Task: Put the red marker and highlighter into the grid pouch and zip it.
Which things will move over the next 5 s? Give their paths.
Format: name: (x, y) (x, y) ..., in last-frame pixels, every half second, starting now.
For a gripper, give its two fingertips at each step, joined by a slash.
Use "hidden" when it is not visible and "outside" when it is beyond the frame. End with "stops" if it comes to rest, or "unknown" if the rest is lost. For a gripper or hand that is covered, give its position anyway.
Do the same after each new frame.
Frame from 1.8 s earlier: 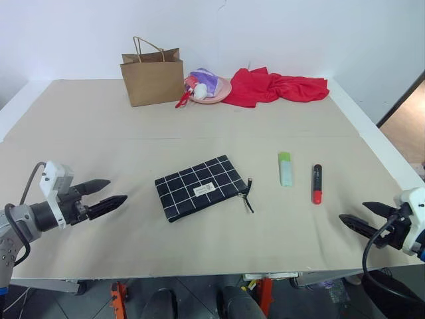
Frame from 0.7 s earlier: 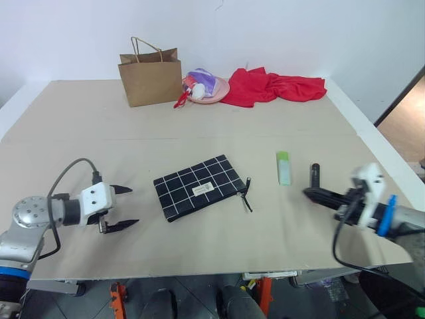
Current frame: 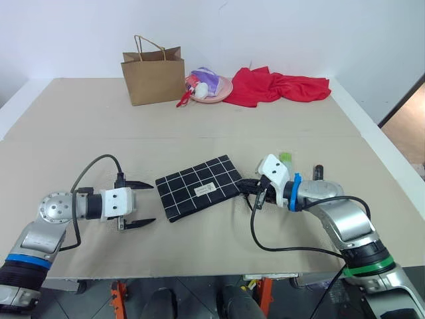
black grid pouch: (200, 188) (200, 188) (200, 188) (200, 188) (200, 188) (198, 186) (206, 170) (213, 159) (213, 157) stops
left gripper: (154, 187)/(156, 219) (171, 184)/(174, 216) (180, 182)/(183, 213) (186, 183)/(191, 212) (193, 195)/(196, 207) (193, 200)/(195, 204) (195, 181)/(197, 184) (198, 167)/(200, 170) (199, 165)/(201, 168) (201, 163)/(203, 166) (202, 162)/(204, 165)
right gripper: (234, 184)/(238, 181) (234, 186)/(237, 184) (234, 187)/(237, 185) (234, 188)/(237, 185) (234, 188)/(238, 185) (232, 188)/(238, 178) (237, 171)/(250, 156) (240, 161)/(256, 147) (238, 164)/(254, 150) (236, 167)/(252, 154) (235, 162)/(245, 153)

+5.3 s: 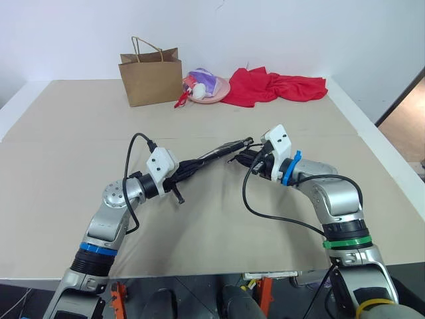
black grid pouch: (215, 155) (217, 157) (218, 159) (219, 158) (224, 160) (228, 163) (230, 164) stops
black marker with red cap: hidden (317, 184) (317, 184) (317, 184) (317, 184) (317, 184) (316, 179) (312, 166) (305, 149) (305, 153) (303, 157)
left gripper: (203, 161)/(204, 164) (203, 161)/(205, 164) (205, 160)/(206, 163) (206, 158)/(207, 162) (209, 161)/(210, 165) (211, 164)/(213, 168) (213, 166)/(214, 170) (213, 166)/(215, 170) stops
right gripper: (234, 158)/(239, 153) (230, 163)/(233, 160) (209, 165)/(212, 162) (194, 179)/(197, 174) (224, 183)/(238, 170) (277, 185)/(298, 173) (302, 185)/(322, 174) (307, 178)/(321, 170) (309, 165)/(320, 158) (312, 166)/(321, 157) (313, 168)/(319, 157)

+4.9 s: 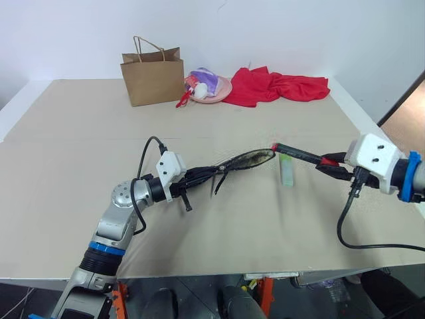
black marker with red cap: (305, 156) (292, 162) (276, 167) (237, 171) (236, 170) (239, 170) (242, 170) stops
green highlighter: (286, 169) (286, 169) (286, 169) (286, 169) hidden hidden (286, 169) (283, 167) (285, 161) (305, 150) (292, 175)
right gripper: (315, 167)/(321, 156) (303, 172)/(307, 160) (290, 173)/(292, 161) (244, 175)/(246, 164) (250, 187)/(256, 158) (258, 187)/(274, 169) (266, 184)/(290, 176) (264, 175)/(288, 171) (280, 170)/(294, 167) (305, 163)/(315, 148) (296, 186)/(301, 171)

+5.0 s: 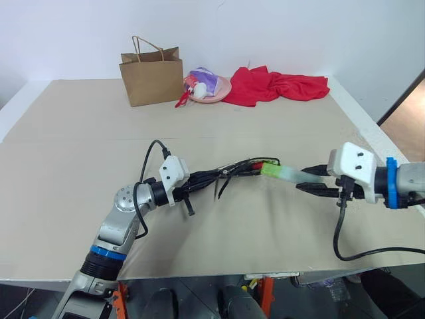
black grid pouch: (234, 171) (234, 171) (232, 170) (229, 163) (233, 170) (228, 166) (228, 165) (228, 165) (232, 165) (228, 173) (223, 185)
black marker with red cap: (243, 171) (243, 171) hidden (237, 161) (242, 169) (236, 166) hidden (236, 165) hidden hidden hidden
green highlighter: (292, 175) (279, 170) (245, 176) (227, 170) (229, 173) (226, 169) (226, 168) (226, 168) hidden hidden hidden
left gripper: (217, 171)/(218, 175) (218, 171)/(219, 175) (218, 171)/(219, 175) (218, 170)/(219, 174) (218, 171)/(220, 175) (214, 167)/(216, 171) (214, 167)/(215, 171) (214, 167)/(216, 171) (216, 168)/(217, 172) (209, 165)/(213, 177) (200, 159)/(208, 185)
right gripper: (296, 186)/(301, 171) (283, 179)/(286, 164) (243, 180)/(241, 160) (254, 171)/(256, 141) (258, 191)/(264, 162) (215, 193)/(230, 176) (211, 183)/(214, 177) (222, 182)/(226, 178) (270, 171)/(273, 167) (282, 181)/(294, 172) (289, 195)/(307, 180)

